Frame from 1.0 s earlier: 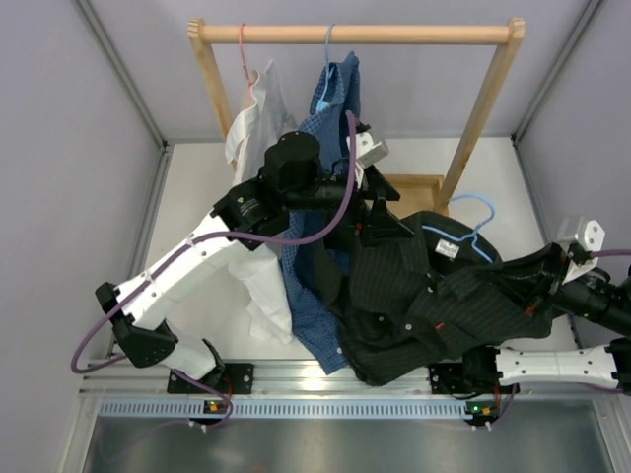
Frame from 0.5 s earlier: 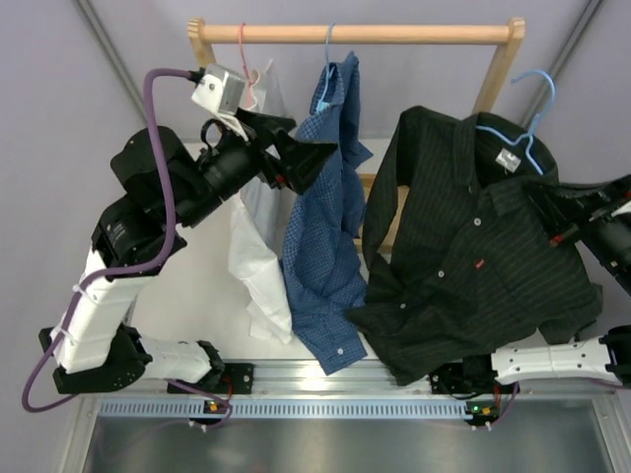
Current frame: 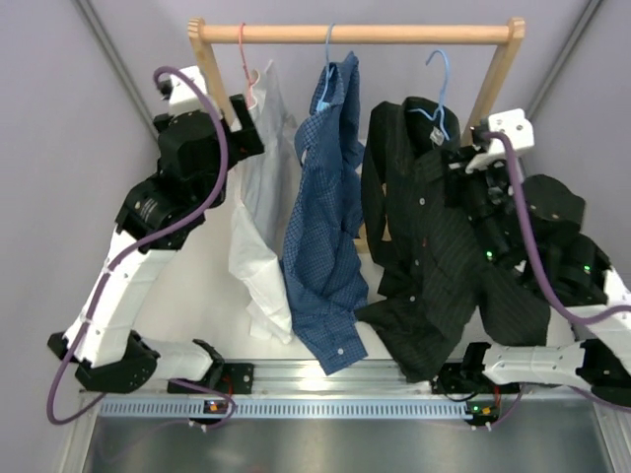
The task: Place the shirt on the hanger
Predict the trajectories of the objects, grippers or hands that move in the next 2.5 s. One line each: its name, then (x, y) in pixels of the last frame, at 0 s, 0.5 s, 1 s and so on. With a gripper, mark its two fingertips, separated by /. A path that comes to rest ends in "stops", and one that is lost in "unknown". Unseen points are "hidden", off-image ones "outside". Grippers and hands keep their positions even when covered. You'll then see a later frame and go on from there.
black pinstriped shirt: (444, 241) (440, 186) (429, 203) (425, 208) stops
light blue hanger: (436, 110) (466, 50) (449, 68) (442, 76) stops
robot's left gripper: (203, 133)/(249, 122) (144, 185)/(184, 161) (151, 220)/(189, 198) (155, 218)/(195, 200) (147, 233)/(188, 217) (137, 251)/(178, 237)
robot's right gripper: (448, 151)/(449, 151) (467, 87)/(468, 87) (438, 115)/(439, 115) (431, 124)/(477, 125) (508, 220)/(557, 227) (508, 238)/(555, 245)

